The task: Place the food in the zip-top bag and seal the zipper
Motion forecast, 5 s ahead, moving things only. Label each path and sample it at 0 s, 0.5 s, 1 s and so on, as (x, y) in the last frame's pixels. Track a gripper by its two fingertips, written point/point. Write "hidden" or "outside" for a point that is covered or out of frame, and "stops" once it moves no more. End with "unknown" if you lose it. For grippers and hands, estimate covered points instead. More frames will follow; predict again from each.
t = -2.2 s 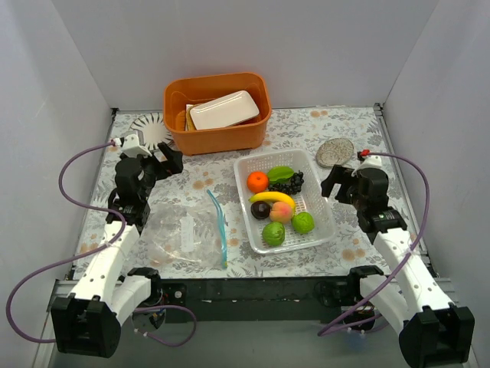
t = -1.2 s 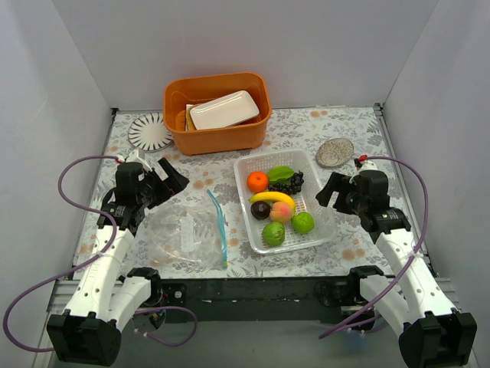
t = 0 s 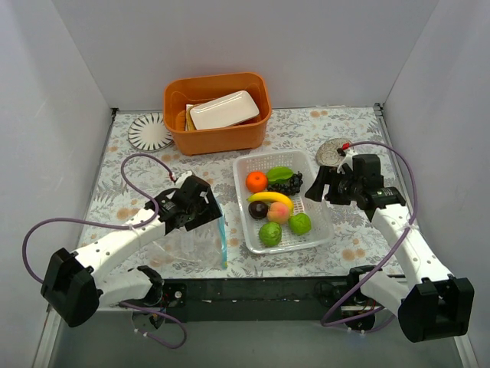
clear zip-top bag with blue zipper: (186, 234) (185, 234) (185, 233) (185, 231) (186, 224) (188, 219) (187, 218) (185, 214) stops
robot's left gripper: (202, 222)/(219, 214) (205, 226)/(218, 220) (209, 225)/(212, 224) (212, 216)/(213, 216) (210, 209)/(211, 208) (213, 208)/(214, 207) (213, 206)/(214, 206) (199, 197)/(201, 197) (186, 198)/(192, 195) (195, 213)/(214, 205) (200, 210)/(215, 204)
robot's right gripper: (306, 194)/(323, 196) (308, 184)/(326, 184) (308, 179)/(327, 180) (283, 189)/(294, 186) (247, 200)/(255, 198) (222, 208)/(230, 204) (219, 210)/(222, 209) (222, 210)/(222, 210) (220, 215)/(220, 215) (217, 213)/(217, 213) (216, 211)/(216, 211)

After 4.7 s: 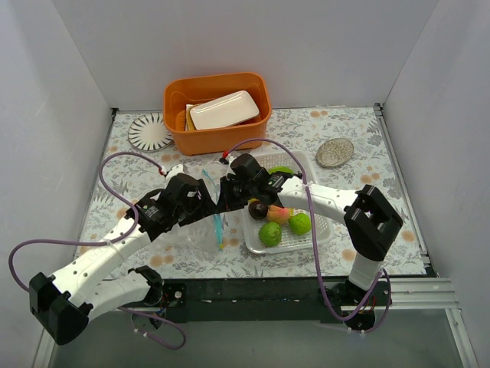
clear zip-top bag with blue zipper: (186, 214) (186, 213) (183, 211) (180, 210) (176, 212) (175, 214) (177, 215) stops
bunch of dark grapes: (287, 186) (287, 186) (287, 186) (287, 186) hidden hidden (287, 186) (287, 186) (287, 186) (286, 180) (284, 173)
robot's left gripper: (197, 214)/(215, 207) (202, 209)/(214, 204) (203, 204)/(204, 203) (177, 200)/(178, 199) (179, 198)/(180, 197) (184, 201)/(185, 200) (189, 204)/(190, 204) (194, 202)/(195, 201) stops
robot's right gripper: (216, 211)/(216, 211) (216, 211)/(216, 211) (216, 208)/(216, 208) (220, 211)/(220, 211) (213, 209)/(217, 208) (230, 197)/(243, 194) (283, 187)/(298, 188) (290, 188)/(304, 191) (293, 190)/(298, 191) (293, 184)/(293, 184) (294, 174)/(294, 174)

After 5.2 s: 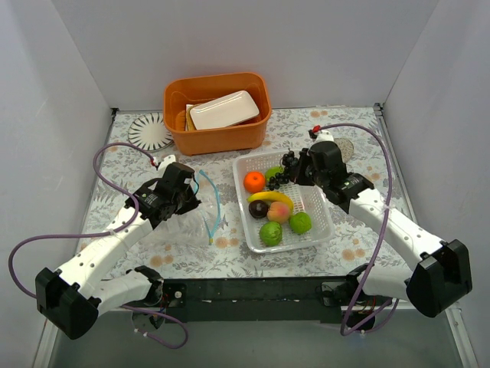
clear zip-top bag with blue zipper: (181, 214) (181, 214) (184, 214) (181, 213) (182, 213) (180, 215) (178, 216) (175, 217) (170, 216) (169, 215) (173, 213)
bunch of dark grapes: (283, 171) (253, 181) (230, 192) (214, 203) (211, 205) (207, 209) (202, 212) (196, 214) (191, 211) stops
robot's left gripper: (194, 202)/(195, 201) (195, 202)/(196, 201) (199, 201)/(201, 200) (203, 200)/(204, 199) (203, 199)/(204, 199) (203, 197)/(204, 196) (193, 195)/(194, 194) (185, 194)/(186, 194) (181, 189)/(182, 188) stops
robot's right gripper: (292, 172)/(292, 172) (261, 179)/(261, 179) (237, 191)/(237, 191) (222, 200)/(222, 200) (218, 202)/(218, 202) (206, 208)/(219, 201) (219, 197)/(234, 190) (216, 214)/(230, 209) (207, 209)/(221, 205) (210, 196)/(225, 194) (209, 196)/(223, 195)

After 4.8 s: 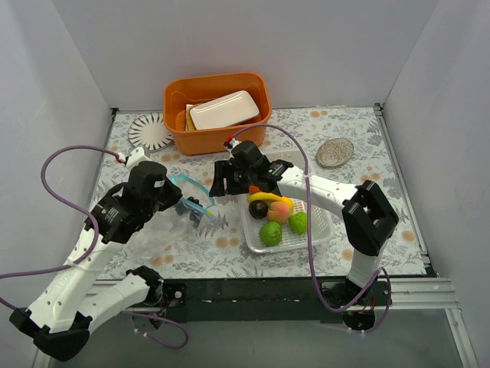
clear zip-top bag with blue zipper: (169, 215) (179, 209) (189, 203) (197, 196) (181, 197) (178, 207) (182, 210) stops
bunch of dark grapes: (190, 210) (198, 204) (207, 197) (205, 202) (170, 217) (159, 229) (162, 232) stops
green starfruit: hidden hidden hidden (278, 176) hidden hidden hidden hidden hidden hidden (287, 172)
robot's left gripper: (178, 190)/(179, 189) (180, 186)/(181, 185) (182, 185)/(183, 184) (178, 187)/(179, 185) (166, 174)/(167, 173) (183, 197)/(184, 196) (188, 194)/(190, 193) (190, 196)/(191, 195) (188, 198)/(189, 197) (187, 198)/(189, 197) (186, 202)/(189, 200)
robot's right gripper: (210, 194)/(224, 192) (207, 202)/(219, 201) (212, 200)/(212, 200) (210, 173)/(210, 173) (210, 186)/(210, 186) (216, 207)/(229, 204) (238, 187)/(253, 184) (217, 183)/(229, 178) (204, 190)/(212, 183) (202, 191)/(202, 190) (220, 185)/(220, 185)

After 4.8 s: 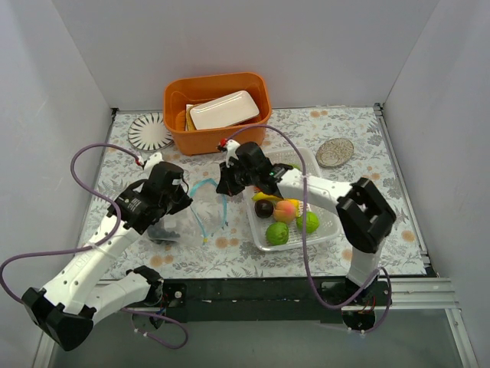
robot's left gripper: (185, 199)/(188, 198) (196, 205)/(197, 205) (194, 194)/(195, 193) (194, 201)/(195, 201) (196, 198)/(197, 198) (197, 197)/(198, 196) stops
robot's right gripper: (217, 190)/(217, 190) (217, 177)/(217, 177) (214, 177)/(214, 177) (217, 169)/(230, 165) (265, 171)/(280, 169) (284, 189)/(299, 188) (280, 169)/(295, 175) (286, 164)/(298, 174) (281, 163)/(294, 172) (281, 167)/(296, 174) (280, 172)/(297, 183)

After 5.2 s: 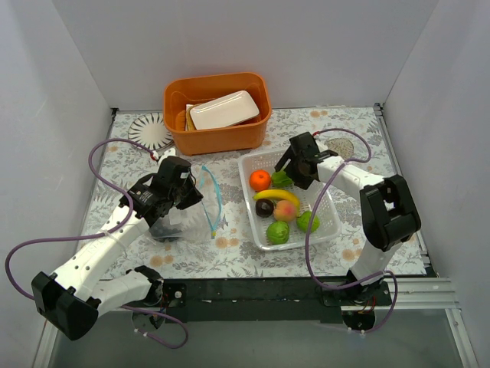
green starfruit: (283, 179) (283, 177) (286, 173) (283, 172) (251, 182) (224, 193) (208, 202) (182, 218) (175, 218) stops
robot's left gripper: (200, 196)/(201, 196) (199, 196)/(200, 196) (199, 197)/(200, 196) (199, 197)/(201, 196) (201, 197)/(202, 196) (200, 198)/(202, 197) (194, 198)/(195, 198) (187, 194)/(188, 193) stops
robot's right gripper: (278, 171)/(295, 183) (279, 171)/(291, 180) (286, 173)/(292, 176) (289, 169)/(296, 171) (256, 180)/(262, 180) (220, 195)/(226, 195) (207, 205)/(213, 204) (194, 208)/(207, 202) (241, 188)/(258, 185) (277, 194)/(295, 192) (288, 198)/(303, 195)

